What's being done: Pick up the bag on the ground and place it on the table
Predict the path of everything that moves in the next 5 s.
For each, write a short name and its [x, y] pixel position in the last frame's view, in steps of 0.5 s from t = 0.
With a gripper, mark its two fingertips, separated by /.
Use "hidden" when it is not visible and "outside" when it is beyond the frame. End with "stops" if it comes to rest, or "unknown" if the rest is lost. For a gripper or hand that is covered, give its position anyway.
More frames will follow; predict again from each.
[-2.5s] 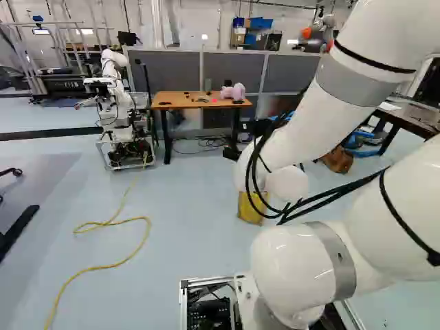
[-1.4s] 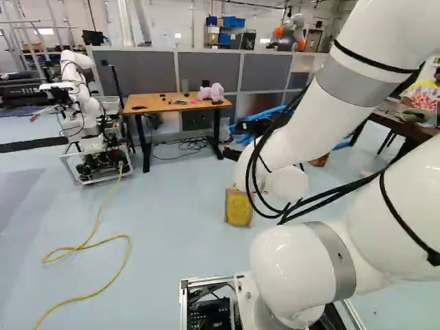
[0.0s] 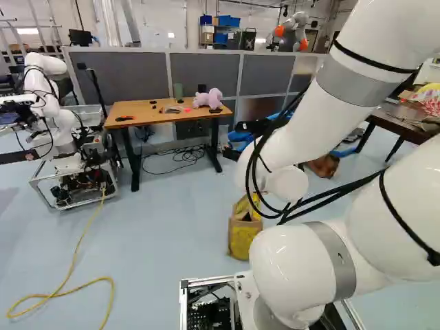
robot's right gripper: [227, 148]/[257, 147] [227, 148]/[257, 147] [231, 145]/[260, 146] [237, 143]/[265, 146] [242, 143]/[268, 148] [245, 144]/[270, 152] [246, 147]/[270, 156] [247, 150]/[269, 161] [247, 158]/[267, 171] [247, 164]/[266, 178] [246, 169]/[265, 183]

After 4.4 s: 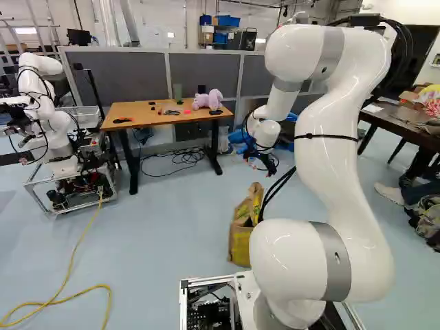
robot's right gripper: [247, 163]/[266, 177] [246, 168]/[265, 182] [245, 173]/[264, 186] [245, 178]/[263, 191] [244, 182]/[262, 195] [243, 187]/[261, 199] [242, 191]/[260, 203] [242, 195]/[259, 207] [241, 199]/[258, 211] [239, 204]/[258, 213] [239, 208]/[257, 216]

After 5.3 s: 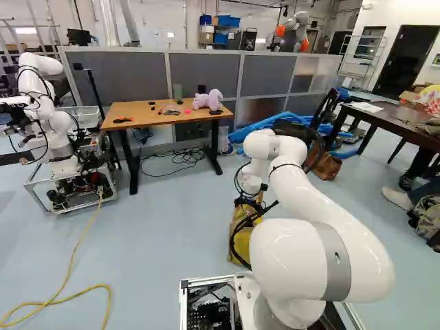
yellow and tan tote bag: [247, 230] [247, 230] [246, 231] [244, 231] [244, 229] [244, 225] [245, 221] [246, 218] [248, 214] [249, 210] [251, 206]
robot's right gripper: [238, 210]/[257, 218] [238, 213]/[256, 220] [240, 214]/[254, 220] [246, 218]/[247, 218] [247, 214]/[247, 215] [248, 211]/[248, 211] [248, 207]/[249, 208] [249, 203]/[250, 204] [250, 199]/[250, 200] [250, 195]/[251, 196] [251, 191]/[252, 191]

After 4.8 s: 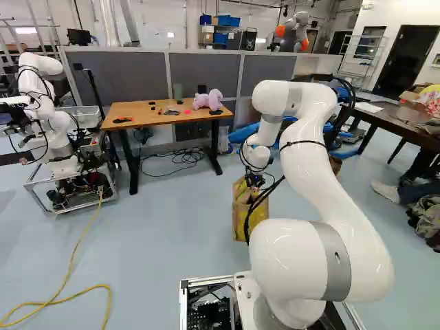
yellow and tan tote bag: [250, 208] [252, 204] [253, 199] [253, 197] [253, 195] [252, 193] [251, 189] [250, 185] [252, 181] [254, 179] [256, 175]
robot's right gripper: [251, 193]/[252, 193] [252, 188]/[252, 189] [252, 184]/[253, 184] [253, 181]/[253, 181] [252, 179]/[252, 179] [250, 177]/[251, 177] [249, 174]/[250, 174] [248, 170]/[249, 170] [250, 165]/[251, 165] [252, 163]/[253, 163] [253, 160]/[254, 160]

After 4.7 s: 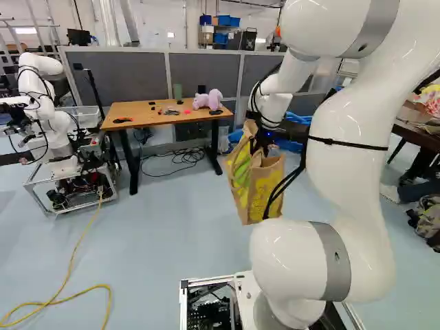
yellow and tan tote bag: [255, 178] [256, 172] [256, 166] [256, 160] [255, 153] [254, 146] [254, 140] [253, 133] [253, 127] [254, 119] [255, 112]
robot's right gripper: [252, 163]/[253, 163] [253, 158]/[254, 158] [254, 152]/[255, 152] [253, 145]/[254, 146] [252, 139]/[253, 139] [251, 133]/[252, 133] [249, 127]/[250, 127] [248, 121]/[249, 121] [248, 114]/[249, 114] [248, 106]/[249, 107] [248, 99]/[249, 99]

